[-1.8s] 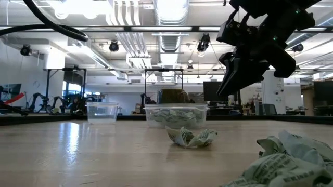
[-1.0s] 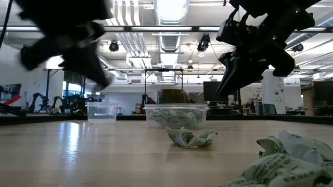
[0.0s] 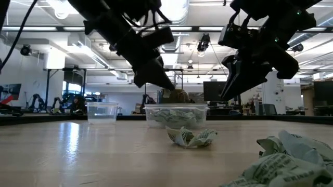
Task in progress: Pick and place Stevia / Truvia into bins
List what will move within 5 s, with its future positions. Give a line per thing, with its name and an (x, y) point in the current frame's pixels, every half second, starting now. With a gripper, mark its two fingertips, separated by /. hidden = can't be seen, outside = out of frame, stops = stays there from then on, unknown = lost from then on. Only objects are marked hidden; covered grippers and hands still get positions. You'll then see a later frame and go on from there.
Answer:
crumpled green stevia packet: (168, 92) (171, 105) (172, 110) stops
crumpled green stevia packet: (191, 138) (191, 138) (191, 138) (191, 138) (191, 138) (194, 133) (197, 125) (201, 115) (201, 98) (189, 59) (182, 84)
robot's left gripper: (170, 86)/(170, 86) (173, 87)/(173, 90) (161, 74)/(161, 78) (122, 88)/(119, 93) (107, 81)/(101, 86) (103, 66)/(96, 69) (102, 69)/(95, 72) stops
robot's right gripper: (225, 99)/(223, 99) (226, 101)/(225, 100) (234, 102)/(231, 102) (237, 65)/(232, 67) (234, 68)/(225, 71) (216, 117)/(202, 116) (214, 138)/(204, 135) (211, 140)/(205, 138) (207, 116)/(207, 116) (194, 70)/(194, 70) (187, 96)/(187, 96)

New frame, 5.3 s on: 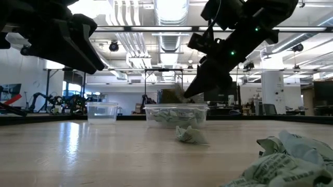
crumpled green stevia packet: (180, 95) (176, 102) (176, 102) (176, 102) (176, 102) (176, 102) (176, 102) (176, 102) (176, 102) (176, 104) (176, 106)
small folded green stevia packet: (191, 136) (191, 136) (191, 136) (191, 136) (190, 136) (192, 135) (193, 135) (179, 103) (176, 81) (174, 85) (172, 95)
robot's right gripper: (186, 96)/(186, 96) (184, 83)/(184, 81) (194, 84)/(186, 85) (187, 112)/(181, 112) (184, 123)/(178, 123) (185, 130)/(180, 129) (185, 131)/(184, 131) (170, 90)/(170, 90) (178, 65)/(178, 65) (178, 91)/(178, 91) (168, 94)/(168, 94)

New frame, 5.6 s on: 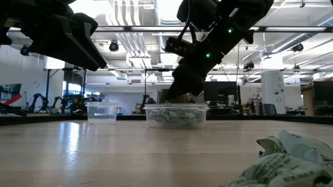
pale green stevia packet: hidden hidden hidden hidden hidden hidden hidden hidden hidden (46, 59) (101, 56)
robot's left gripper: (104, 66)/(98, 69) (71, 71)/(56, 69) outside outside outside outside outside outside outside outside (117, 44)/(117, 44)
robot's right gripper: (167, 98)/(169, 95) (174, 60)/(174, 60) (205, 63)/(199, 64) (211, 72)/(206, 73) (211, 74)/(207, 75) (212, 74)/(208, 75) (212, 72)/(208, 73) (213, 74)/(209, 75) (211, 72)/(208, 74) stops

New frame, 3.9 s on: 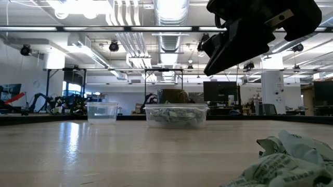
pale green stevia packet: hidden hidden (83, 57) (149, 65) (164, 86) (176, 105) stops
robot's left gripper: outside outside (100, 43)/(100, 43) (150, 63)/(150, 63) (166, 81)/(166, 81) (174, 99)/(174, 99) (173, 95)/(175, 99) (152, 66)/(152, 69) (109, 67)/(100, 68) (98, 66)/(84, 66) (99, 65)/(85, 65)
robot's right gripper: (212, 73)/(208, 74) (211, 72)/(208, 73) (211, 71)/(208, 73) (216, 79)/(212, 80) (218, 83)/(215, 83) (219, 84)/(216, 85) (220, 85)/(217, 86) (230, 76)/(225, 78) (280, 9)/(268, 17) (308, 78)/(278, 94) (321, 127)/(277, 139)

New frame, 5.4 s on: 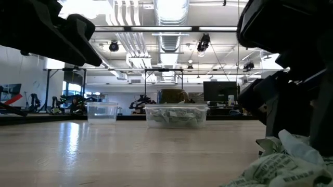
crumpled green and white packet: (296, 150) (298, 145) (220, 71) (208, 83) (196, 95) (187, 105) (187, 107) stops
crumpled green stevia packet: (299, 176) (299, 176) (299, 176) (299, 176) (299, 176) (299, 176) (299, 176) (299, 176) (299, 176) (305, 169) (300, 160)
green stevia packet with leaf logo: (258, 176) (258, 176) (258, 176) (258, 176) (258, 176) (258, 176) (258, 176) (258, 176) (258, 176) (254, 174) (249, 172)
robot's left gripper: (99, 64)/(85, 65) (100, 63)/(86, 63) (100, 62)/(87, 62) (100, 62)/(87, 62) (101, 61)/(87, 61) (102, 60)/(88, 59) (102, 59)/(89, 59) (111, 50)/(99, 47) (112, 46)/(101, 43) stops
robot's right gripper: (317, 155)/(276, 158) (303, 157)/(298, 157) (226, 78)/(224, 78) (178, 80)/(178, 80) (187, 96)/(187, 96) (186, 94)/(188, 92) (220, 69)/(210, 73) (279, 43)/(249, 56) outside/(292, 87) outside/(299, 174) (312, 185)/(299, 182)

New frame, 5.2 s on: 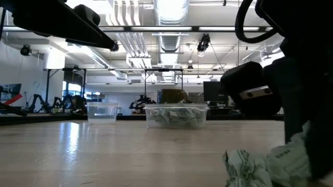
crumpled green stevia packet: (295, 157) (206, 65) (180, 82) (183, 95) (183, 105) (182, 108) stops
green stevia packet with leaf logo: (247, 172) (246, 171) (246, 171) (246, 171) (246, 171) (246, 171) (246, 171) (246, 171) (234, 159) (223, 148) (217, 144)
robot's left gripper: (113, 47)/(102, 43) (109, 55)/(98, 53) (106, 63)/(94, 62) (105, 63)/(94, 63) (106, 63)/(94, 62) (106, 63)/(94, 62) (115, 42)/(105, 36) (114, 56)/(104, 52) (115, 55)/(105, 51) stops
robot's right gripper: (299, 169)/(298, 169) (216, 70)/(216, 70) (187, 83)/(187, 83) (183, 92)/(183, 92) (182, 86)/(183, 85) (208, 63)/(199, 67) (254, 71)/(229, 77) (260, 72)/(223, 80) (301, 152)/(240, 150) (272, 177)/(237, 170) (222, 166)/(222, 166)

